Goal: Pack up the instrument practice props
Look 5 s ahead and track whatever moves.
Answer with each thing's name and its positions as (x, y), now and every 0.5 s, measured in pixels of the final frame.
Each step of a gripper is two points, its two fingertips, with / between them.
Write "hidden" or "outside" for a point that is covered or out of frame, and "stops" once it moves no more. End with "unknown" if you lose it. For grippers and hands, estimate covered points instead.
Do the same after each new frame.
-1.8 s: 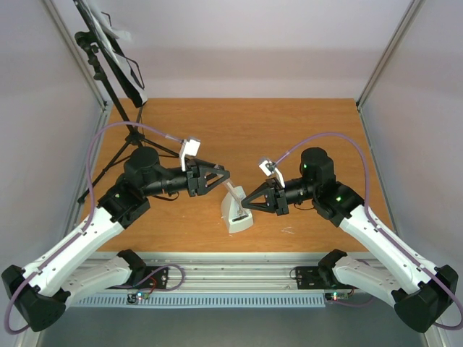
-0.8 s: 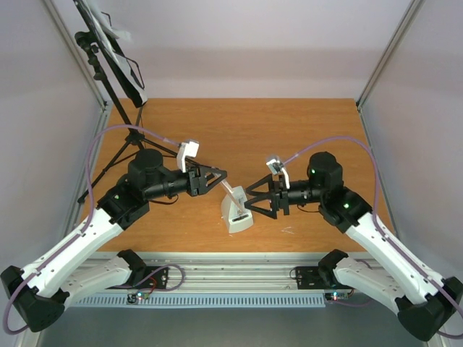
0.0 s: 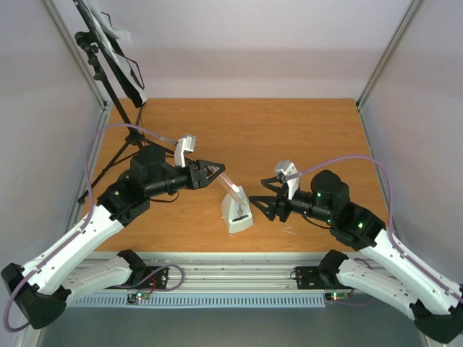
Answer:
robot's left gripper: (216, 167)/(223, 167) (209, 165)/(219, 164) (210, 167)/(220, 166) (210, 168)/(220, 168) (210, 171)/(224, 171) (199, 167)/(215, 174) (214, 178)/(222, 194) (230, 196)/(226, 209) (229, 200)/(228, 205) (228, 202)/(228, 206) (229, 198)/(229, 201)
robot's right gripper: (250, 203)/(260, 182) (228, 207)/(238, 185) (221, 195)/(227, 184) (221, 193)/(224, 188) (220, 193)/(222, 189) (227, 187)/(229, 184) (232, 193)/(233, 189) (232, 199)/(231, 194) (232, 200)/(231, 195) (232, 200)/(231, 194) (231, 204)/(231, 184)

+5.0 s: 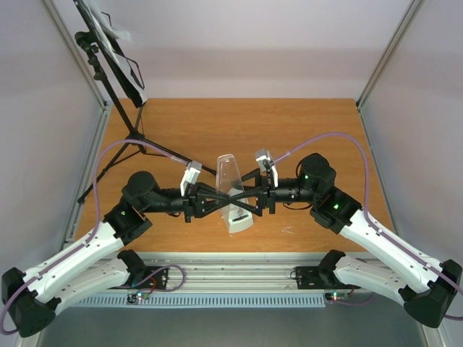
clear plastic metronome cover: (230, 182) (228, 184) (229, 184) (229, 184) (229, 184) (231, 184) (243, 186) (254, 188) (265, 190) (268, 195) (267, 202)
robot's left gripper: (229, 197)/(229, 200) (228, 197)/(229, 200) (228, 197)/(229, 199) (229, 197)/(230, 199) (228, 196)/(229, 198) (225, 190)/(231, 205) (210, 196)/(224, 209) (216, 230)/(230, 240) (223, 231)/(239, 241) (239, 226)/(255, 237) (228, 212)/(247, 223)
robot's right gripper: (232, 205)/(231, 182) (232, 186)/(246, 161) (212, 181)/(234, 156) (214, 181)/(230, 162) (214, 179)/(228, 163) (218, 179)/(231, 163) (240, 196)/(252, 179) (243, 200)/(254, 185) (256, 187)/(269, 174) (262, 192)/(275, 180) (259, 204)/(270, 189)

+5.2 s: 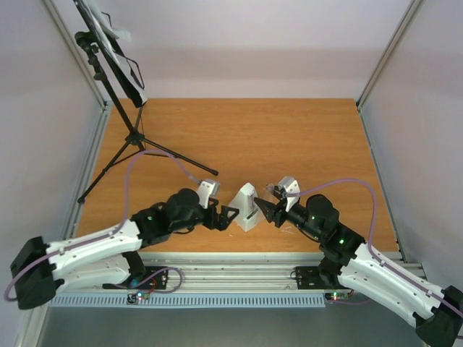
clear plastic metronome cover: (267, 204) (263, 202) (260, 200) (261, 200) (266, 202) (268, 203) (262, 200) (255, 196) (253, 194) stops
white metronome: (245, 207) (245, 206) (244, 204) (244, 204) (244, 204) (246, 202) (247, 199) (248, 196) stops
robot's left gripper: (218, 201)/(238, 211) (203, 195)/(225, 202) (203, 198)/(223, 205) (218, 213)/(236, 218) (225, 218)/(243, 221) (229, 210)/(246, 214) (235, 201)/(252, 204) (223, 190)/(241, 196) (218, 193)/(236, 199) stops
robot's right gripper: (254, 202)/(265, 187) (242, 204)/(252, 188) (243, 201)/(253, 186) (252, 201)/(263, 186) (255, 202)/(267, 187) (257, 201)/(269, 187) (255, 202)/(266, 187) (246, 197)/(256, 183) (241, 194)/(252, 181) (243, 187)/(257, 175) (241, 190)/(255, 178)

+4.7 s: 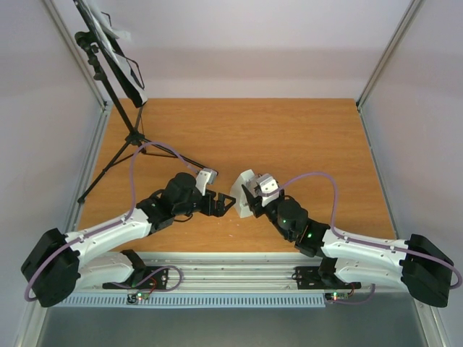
clear plastic metronome cover: (252, 192) (251, 193) (250, 195) (250, 195) (251, 195) (252, 195) (253, 195) (254, 194) (254, 193) (253, 194) (245, 214)

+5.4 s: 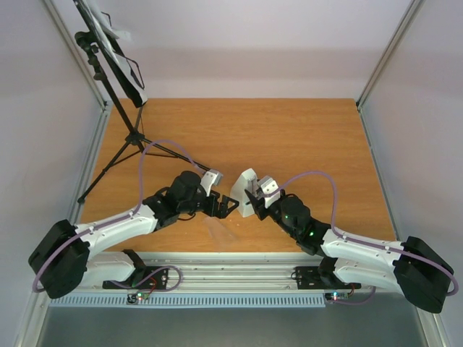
clear plastic metronome cover: (221, 233) (217, 235) (213, 238) (213, 238) (213, 238) (213, 238) (213, 238) (214, 237) (217, 236) (236, 229) (249, 208)
robot's left gripper: (220, 195)/(238, 204) (205, 194)/(225, 201) (185, 196)/(210, 198) (156, 160)/(184, 162) (143, 164)/(173, 166) (139, 164)/(170, 167) (140, 164)/(170, 167) (141, 166)/(171, 169) stops
robot's right gripper: (246, 192)/(256, 180) (253, 196)/(271, 179) (238, 235)/(258, 211) (222, 237)/(244, 218) (203, 242)/(224, 222) (202, 243)/(221, 225) (202, 242)/(218, 227) (201, 240)/(215, 228) (206, 238)/(218, 226) (223, 223)/(236, 210) (249, 207)/(263, 195)

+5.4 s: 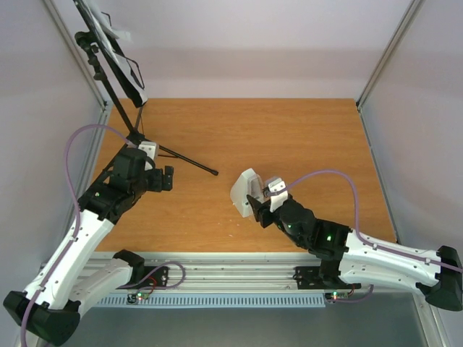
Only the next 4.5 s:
clear plastic metronome cover: (258, 192) (255, 190) (251, 188) (252, 188) (254, 189) (256, 206) (259, 230) (270, 238) stops
robot's left gripper: (142, 166)/(172, 170) (142, 166)/(172, 170) (143, 167)/(173, 170) (168, 169)/(194, 176) (227, 158)/(247, 172) (239, 165)/(257, 181) (239, 167)/(256, 183) (220, 156)/(242, 172) (184, 153)/(210, 165) (182, 152)/(208, 165)
robot's right gripper: (248, 198)/(263, 185) (244, 187)/(258, 175) (240, 189)/(254, 177) (240, 189)/(254, 176) (246, 193)/(260, 181) (243, 193)/(257, 180) (243, 192)/(257, 179) (249, 190)/(269, 173) (265, 221)/(288, 208) (268, 259)/(290, 241)

